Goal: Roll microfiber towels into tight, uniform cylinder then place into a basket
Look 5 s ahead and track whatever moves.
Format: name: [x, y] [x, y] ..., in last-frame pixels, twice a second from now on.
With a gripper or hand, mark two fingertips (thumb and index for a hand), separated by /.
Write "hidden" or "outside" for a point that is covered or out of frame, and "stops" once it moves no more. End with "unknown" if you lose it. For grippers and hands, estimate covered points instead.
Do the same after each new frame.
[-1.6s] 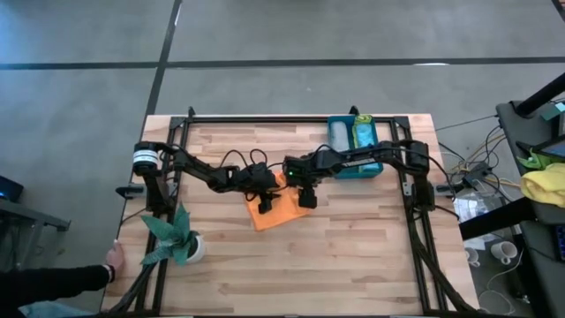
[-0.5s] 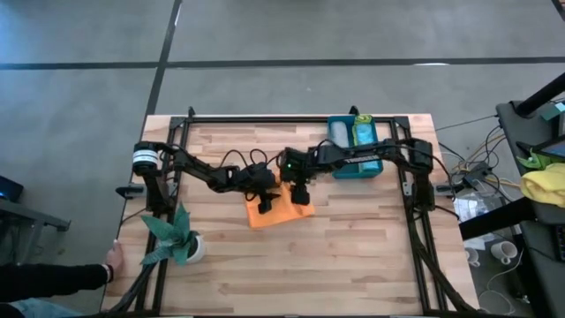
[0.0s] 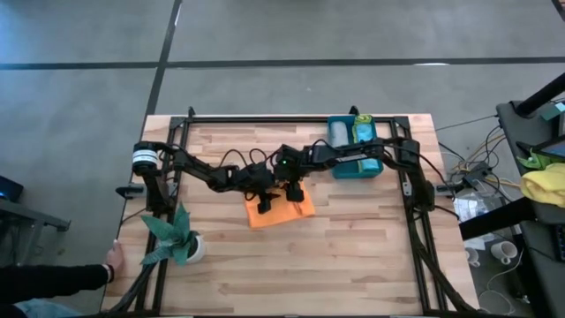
robot's left gripper: [278, 188]/[279, 196] [278, 188]/[279, 196] [278, 188]/[279, 196] [278, 187]/[279, 195] [278, 187]/[279, 195] [278, 185]/[279, 193] [275, 179]/[277, 187] [272, 170]/[278, 182] [275, 164]/[281, 177] [281, 167]/[287, 180] [295, 175]/[300, 189]
robot's right gripper: [281, 189]/[280, 181] [287, 179]/[288, 172] [288, 181]/[287, 172] [304, 206]/[302, 198] [301, 219]/[298, 211] [299, 218]/[296, 210] [304, 204]/[302, 196] [307, 197]/[304, 187] [308, 193]/[306, 182] [314, 190]/[312, 181] [314, 191]/[312, 182]

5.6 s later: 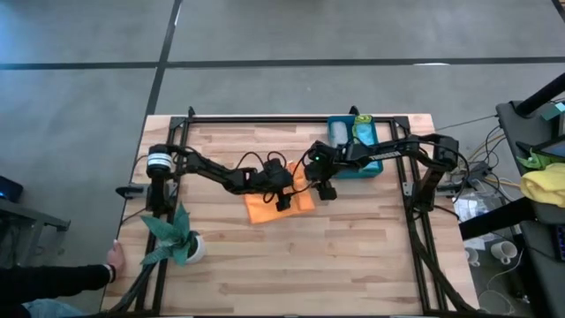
human hand: [116, 240]/[122, 246] [106, 257]/[113, 260] [98, 271]/[107, 270] outside outside outside outside outside outside outside outside
robot's left gripper: [292, 177]/[296, 192] [294, 182]/[297, 196] [293, 180]/[298, 195] [290, 175]/[295, 193] [274, 187]/[280, 203] [275, 188]/[280, 204] [276, 188]/[282, 204] [276, 188]/[282, 204] [276, 184]/[281, 201] [288, 184]/[296, 200] [286, 186]/[294, 202]
robot's right gripper: [310, 187]/[308, 178] [308, 189]/[306, 181] [304, 185]/[302, 176] [304, 187]/[302, 178] [304, 188]/[302, 180] [298, 191]/[296, 181] [294, 190]/[292, 181] [290, 194]/[288, 185] [282, 196]/[281, 187] stops

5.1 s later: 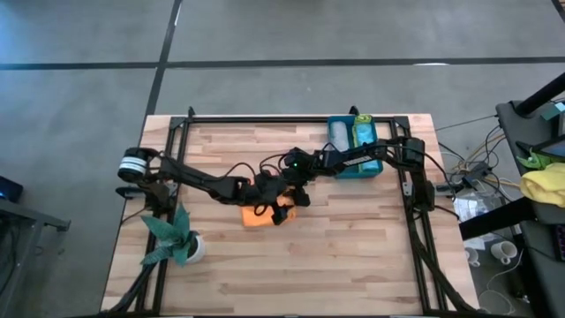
robot's left gripper: [286, 188]/[293, 205] [281, 196]/[288, 212] [283, 202]/[289, 218] [283, 204]/[289, 221] [282, 204]/[288, 220] [282, 204]/[288, 220] [281, 204]/[287, 221] [281, 197]/[286, 214] [281, 185]/[286, 202] [279, 191]/[282, 209] [280, 192]/[283, 210]
robot's right gripper: [284, 196]/[282, 187] [286, 197]/[284, 188] [286, 184]/[285, 175] [285, 187]/[284, 178] [292, 189]/[290, 180] [292, 212]/[289, 200] [287, 218]/[284, 205] [287, 218]/[284, 205] [287, 218]/[284, 205] [289, 216]/[285, 202] [305, 204]/[302, 189]

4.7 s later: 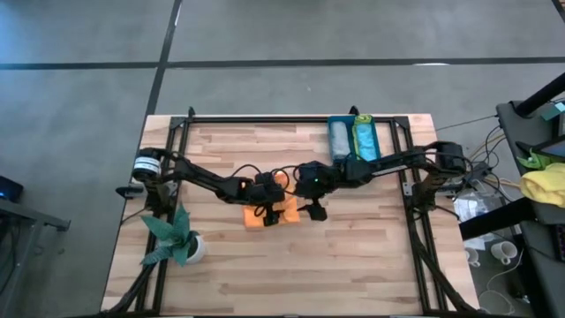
robot's left gripper: [279, 192]/[282, 209] [280, 192]/[283, 210] [279, 191]/[283, 209] [278, 190]/[282, 207] [279, 193]/[281, 205] [271, 186]/[276, 205] [253, 190]/[259, 208] [253, 191]/[259, 208] [265, 186]/[269, 205] [275, 180]/[279, 199] [267, 174]/[274, 191]
robot's right gripper: [297, 210]/[293, 195] [300, 205]/[297, 191] [293, 203]/[290, 190] [292, 203]/[290, 190] [293, 203]/[290, 190] [292, 203]/[290, 190] [287, 201]/[286, 188] [278, 203]/[276, 190] [277, 205]/[275, 192] stops

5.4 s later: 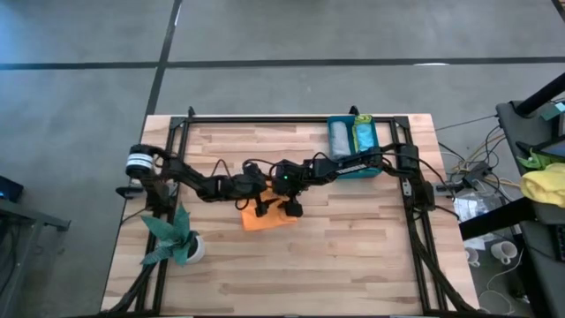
robot's left gripper: [275, 178]/[279, 196] [275, 181]/[280, 198] [275, 180]/[279, 197] [274, 179]/[278, 196] [275, 175]/[280, 193] [253, 181]/[258, 199] [251, 186]/[255, 204] [251, 187]/[255, 204] [251, 187]/[255, 204] [248, 184]/[252, 202] [263, 191]/[268, 208]
robot's right gripper: [278, 208]/[276, 195] [286, 203]/[283, 189] [290, 196]/[287, 183] [292, 201]/[289, 187] [293, 202]/[289, 189] [290, 201]/[287, 187] [284, 200]/[282, 187] [274, 201]/[272, 188] [262, 205]/[260, 192] stops

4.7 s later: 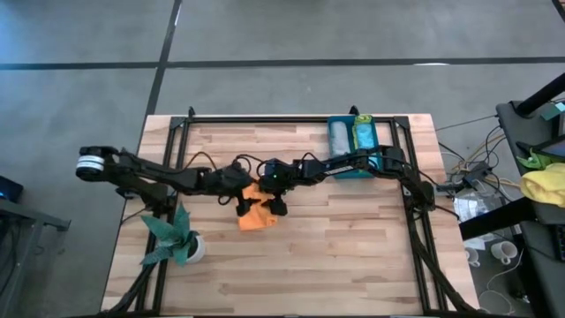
robot's left gripper: [257, 181]/[261, 199] [267, 193]/[274, 210] [265, 200]/[269, 218] [265, 198]/[268, 217] [263, 188]/[267, 207] [262, 192]/[265, 210] [265, 194]/[267, 212] [271, 194]/[273, 213] [273, 194]/[275, 213] [275, 190]/[277, 209] [274, 183]/[278, 202]
robot's right gripper: [262, 206]/[261, 193] [262, 206]/[261, 193] [264, 205]/[263, 192] [267, 212]/[266, 198] [270, 213]/[269, 198] [283, 212]/[283, 197] [273, 212]/[272, 198] [281, 210]/[280, 196] stops

